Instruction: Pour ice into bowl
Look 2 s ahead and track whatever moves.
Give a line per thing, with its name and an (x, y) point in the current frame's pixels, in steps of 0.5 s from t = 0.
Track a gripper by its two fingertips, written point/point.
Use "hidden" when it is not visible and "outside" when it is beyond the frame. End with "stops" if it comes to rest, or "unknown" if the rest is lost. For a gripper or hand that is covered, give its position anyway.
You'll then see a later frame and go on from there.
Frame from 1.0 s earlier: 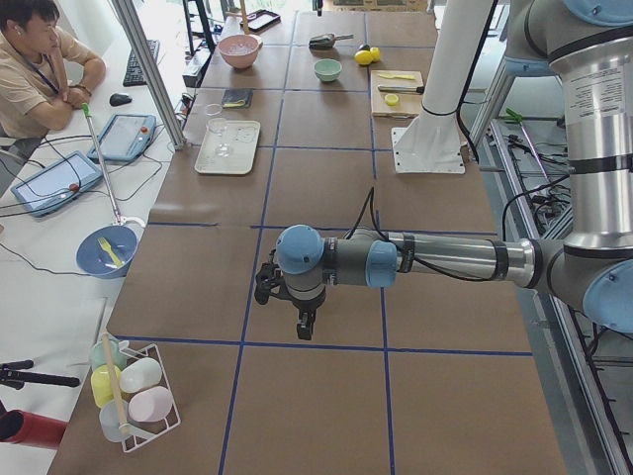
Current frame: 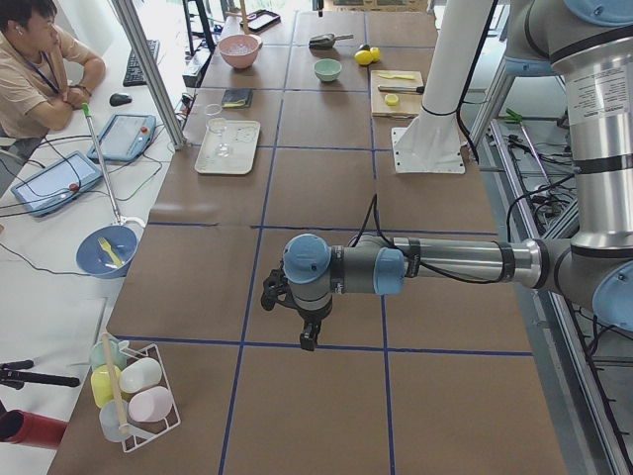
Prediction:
robot's left gripper: (313, 343)/(323, 309) (313, 347)/(322, 312) (311, 354)/(318, 318) (312, 357)/(318, 321) (307, 364)/(312, 328)

